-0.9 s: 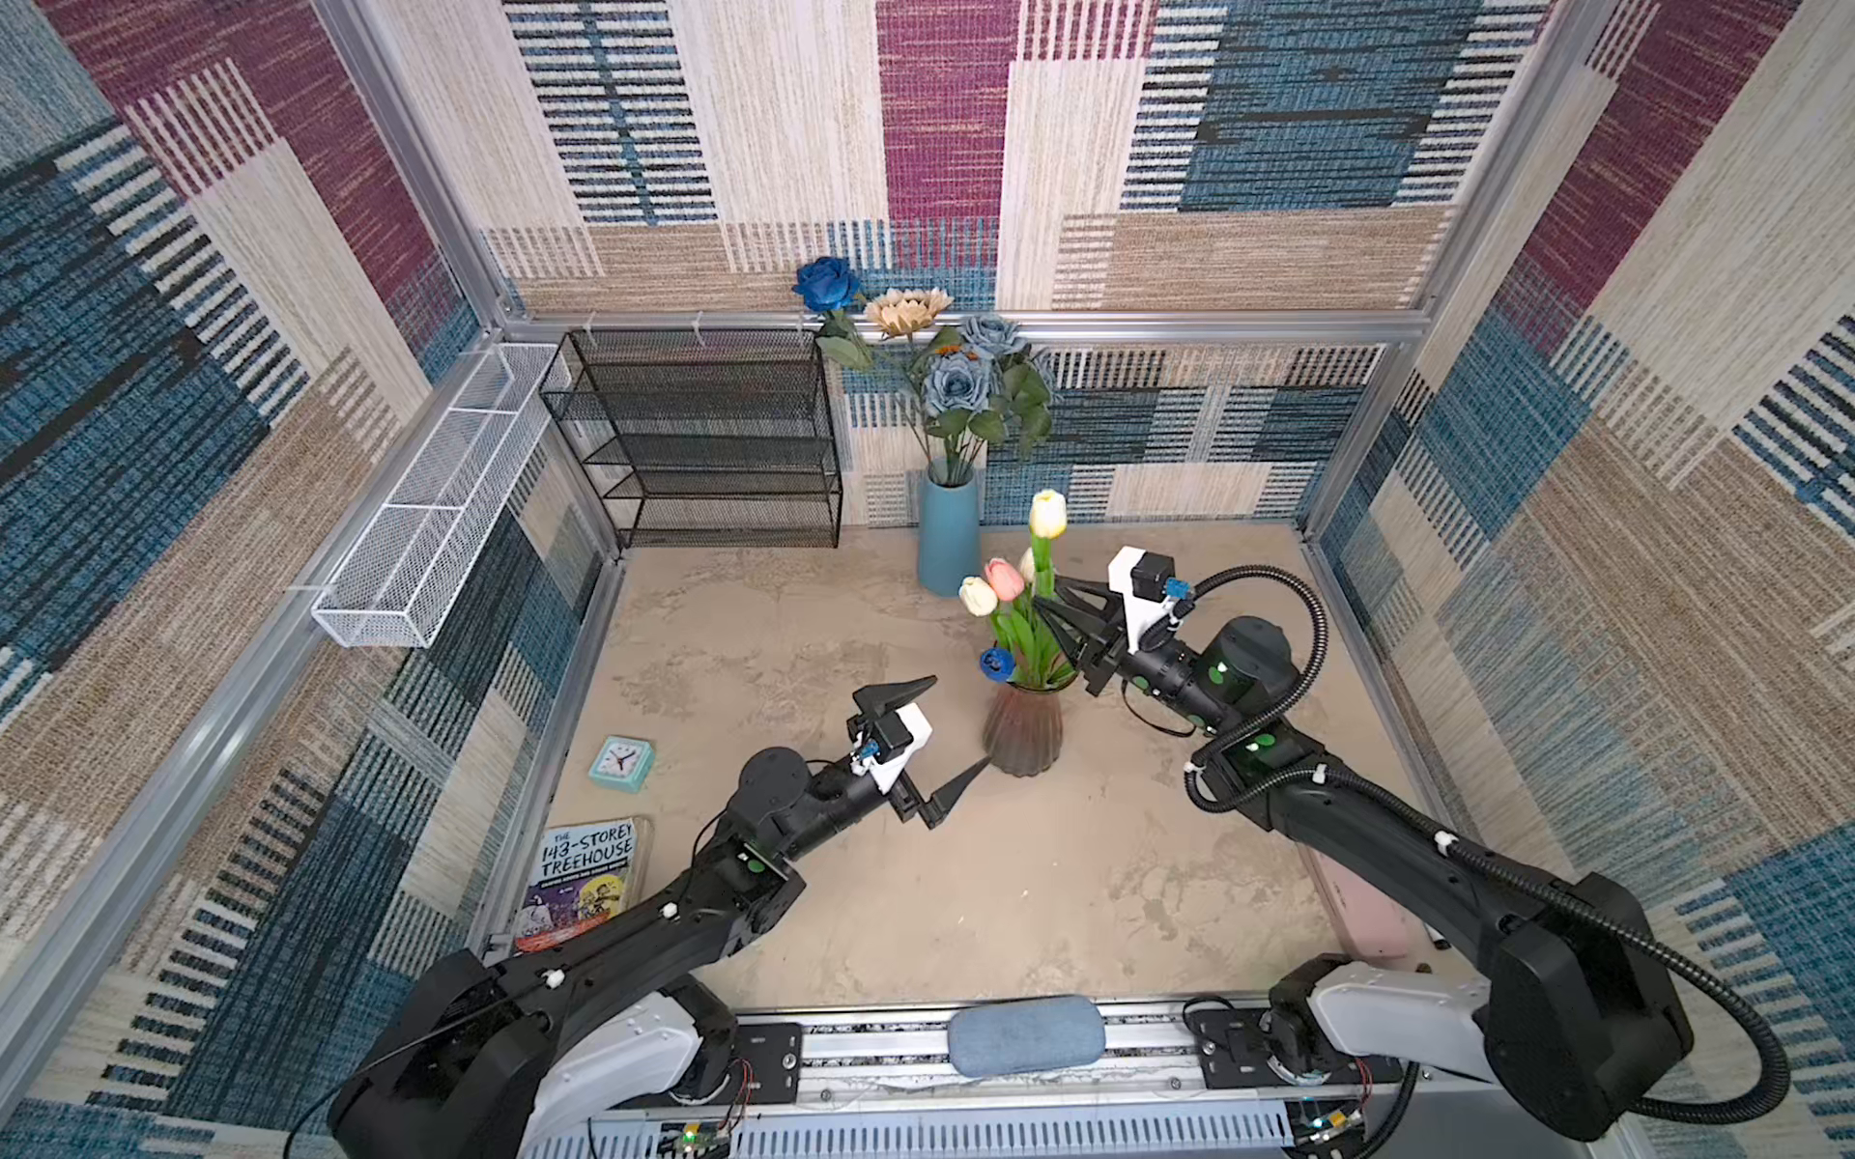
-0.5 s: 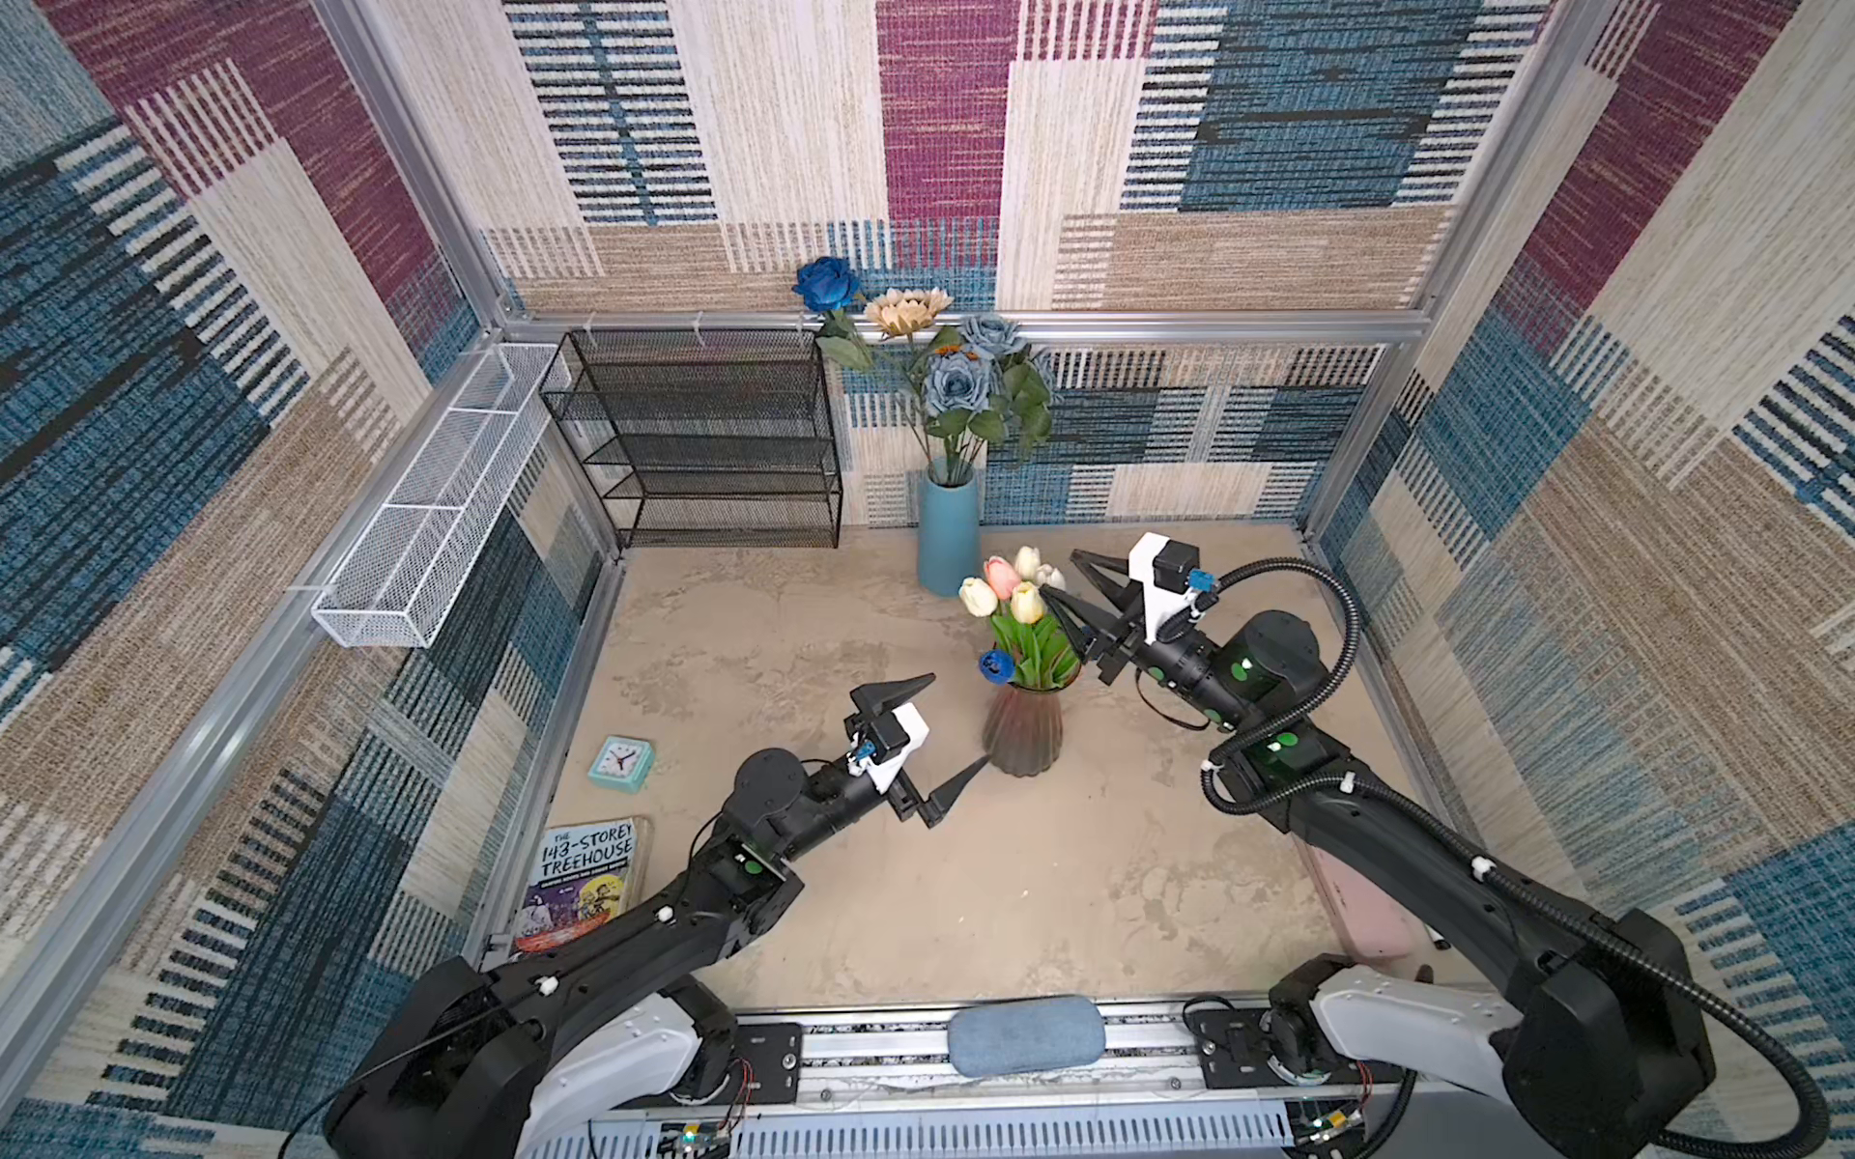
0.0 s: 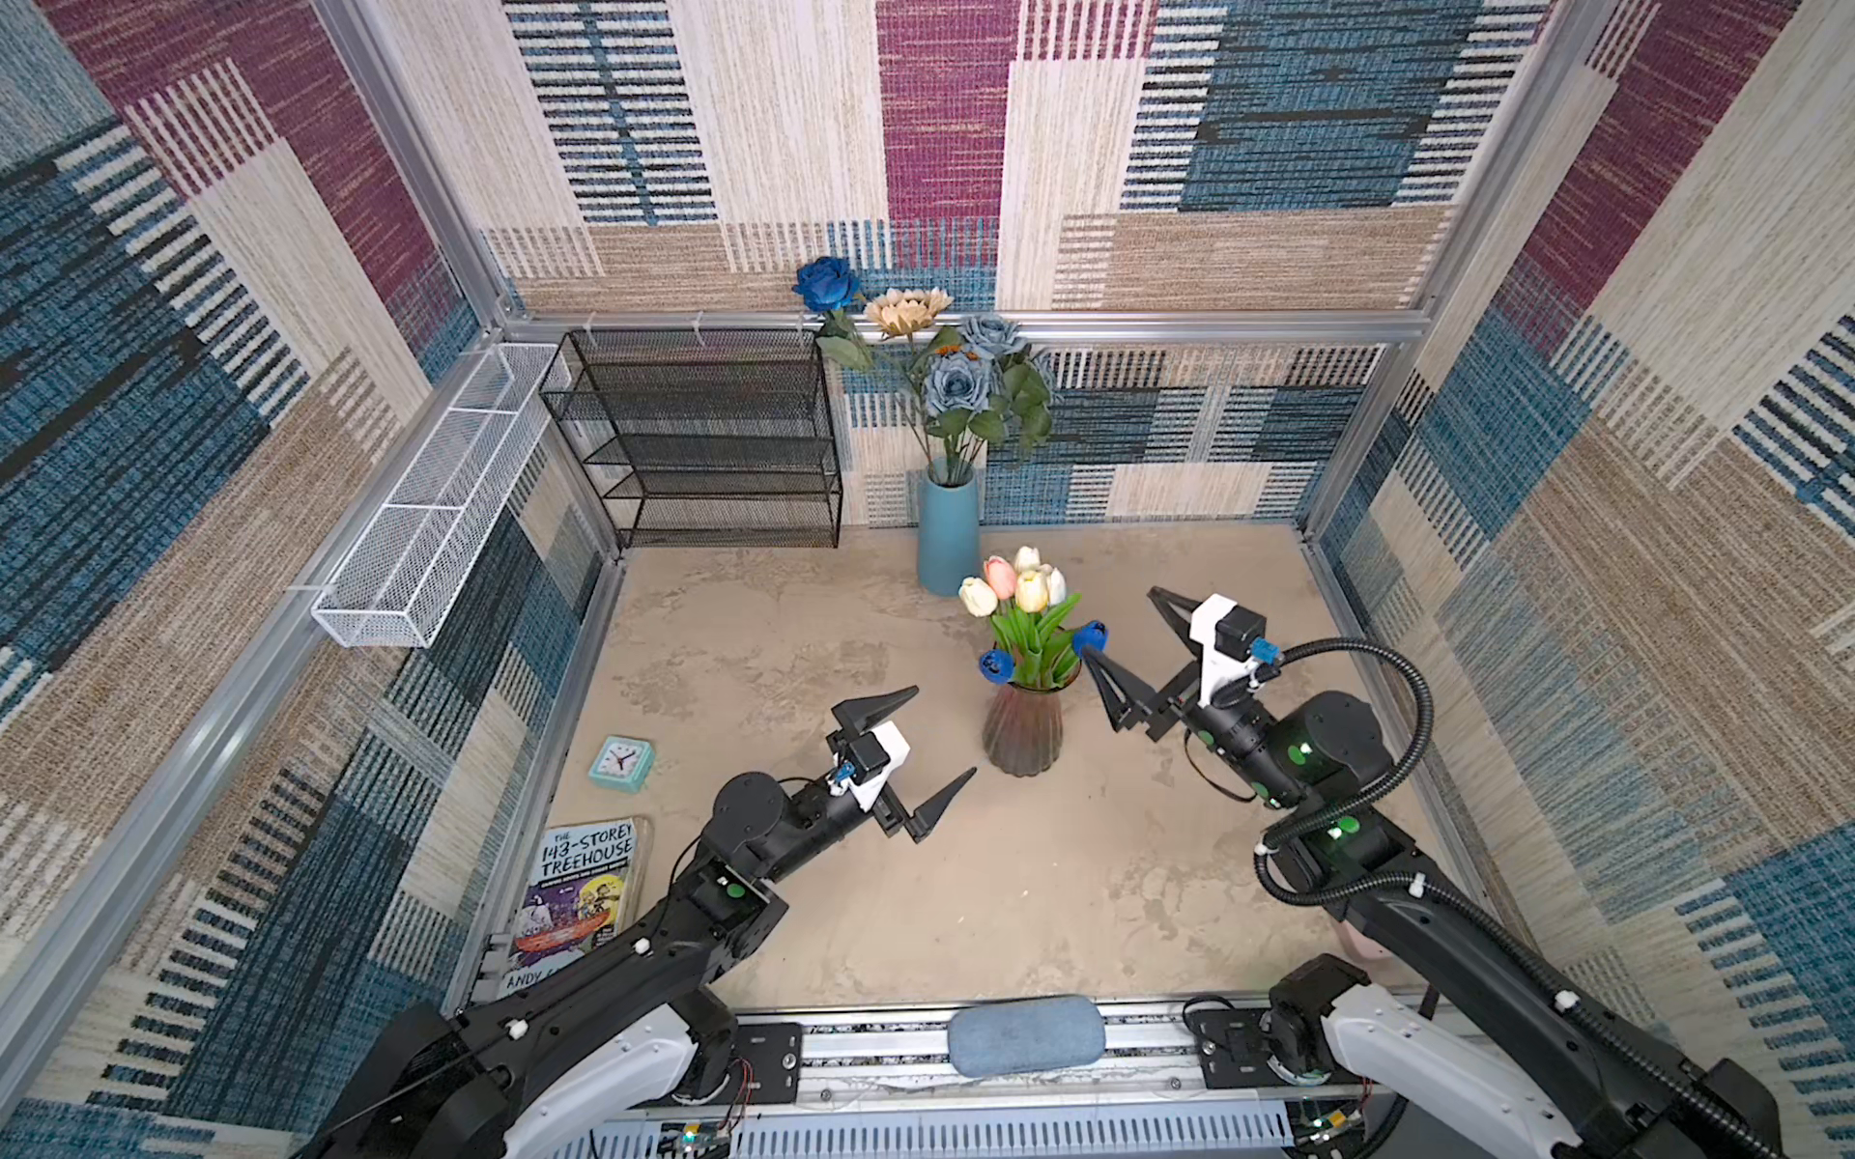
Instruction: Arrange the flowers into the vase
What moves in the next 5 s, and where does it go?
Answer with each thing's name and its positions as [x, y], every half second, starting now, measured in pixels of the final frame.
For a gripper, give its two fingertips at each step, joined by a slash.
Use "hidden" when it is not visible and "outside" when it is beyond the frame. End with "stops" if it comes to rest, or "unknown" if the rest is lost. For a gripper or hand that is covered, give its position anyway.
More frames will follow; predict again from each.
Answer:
cream tulip with green stem: [1032, 637] [1032, 637] [1031, 637] [1027, 637] [1067, 582] [1108, 500] [1102, 457] stops
brown ribbed vase with tulips: [1023, 724] [1023, 724] [1023, 724] [1023, 722] [1057, 668] [1085, 588] [1078, 544] stops
robot's left gripper: [919, 692]/[972, 768] [914, 718]/[966, 790] [924, 709]/[975, 781] [929, 707]/[979, 779] [927, 705]/[978, 776] [923, 700]/[976, 770] [913, 698]/[968, 767] [917, 698]/[971, 767] [900, 682]/[961, 747] [710, 668]/[792, 666] [688, 723]/[763, 716]
robot's right gripper: [1083, 650]/[1147, 596] [1047, 747]/[1095, 690] [1018, 718]/[1064, 662] [1007, 689]/[1038, 652] [1026, 660]/[1057, 628] [1086, 533]/[1118, 512] [1069, 501]/[1098, 483] [1064, 501]/[1107, 475] [1073, 529]/[1122, 501] [1170, 605]/[1245, 605] [1212, 690]/[1295, 700]

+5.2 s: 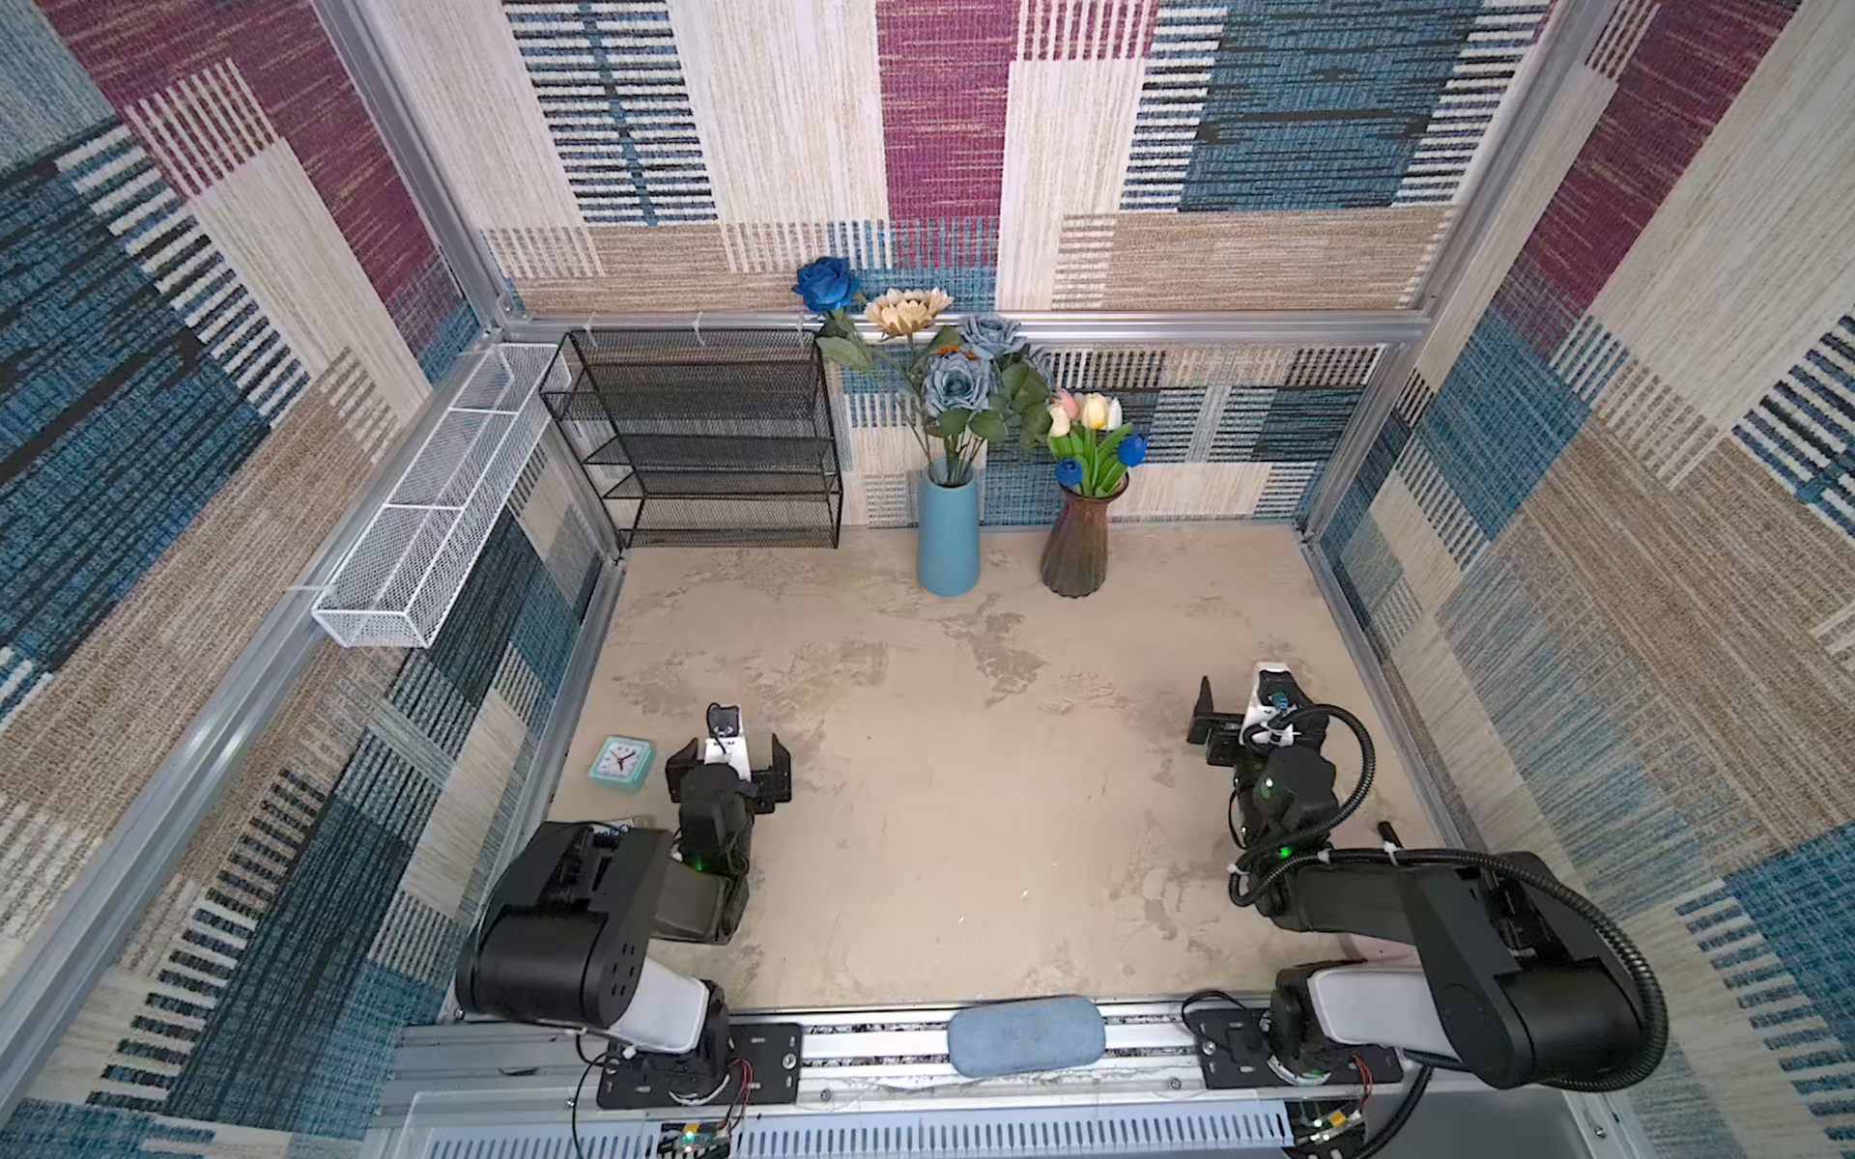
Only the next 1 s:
robot's left gripper: [699, 742]/[772, 740] [695, 665]/[768, 666] [703, 693]/[772, 692]

